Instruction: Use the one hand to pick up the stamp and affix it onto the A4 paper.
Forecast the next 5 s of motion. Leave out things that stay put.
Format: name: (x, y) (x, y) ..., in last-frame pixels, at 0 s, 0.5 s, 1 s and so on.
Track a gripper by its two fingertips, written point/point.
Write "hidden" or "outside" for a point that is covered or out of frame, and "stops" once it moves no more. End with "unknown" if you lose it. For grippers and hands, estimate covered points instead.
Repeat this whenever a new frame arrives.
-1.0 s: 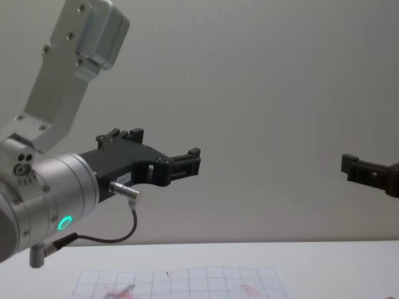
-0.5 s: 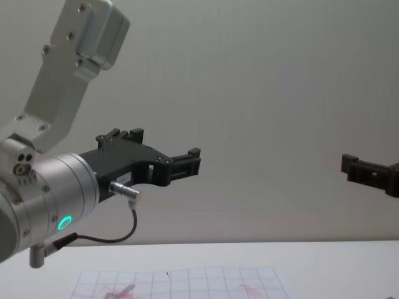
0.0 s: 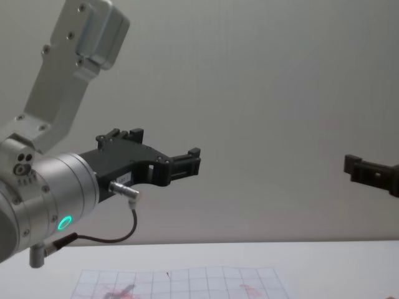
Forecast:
wooden stamp: (391, 298) (391, 298) (391, 298) (391, 298) (391, 298) (391, 298) (383, 298) (341, 294) (300, 290) (263, 290) (253, 297)
right gripper: (349, 163)/(398, 151) (391, 207)/(398, 202) outside outside outside outside outside outside outside (260, 295)/(278, 288) (252, 298)/(271, 298)

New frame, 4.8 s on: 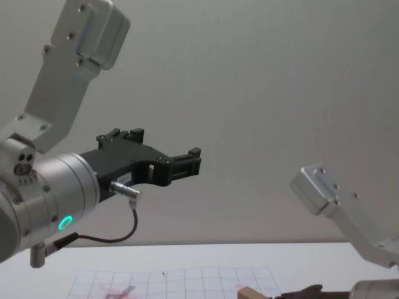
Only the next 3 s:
wooden stamp: (253, 297) (252, 297) (269, 244) (337, 258) (384, 274) (394, 287) hidden
grid paper sheet: (176, 285) (177, 285) (183, 281) stops
right gripper: (252, 298)/(271, 298) (251, 298)/(270, 298) (264, 249)/(280, 242) (331, 263)/(348, 255) (371, 272)/(389, 263) outside outside

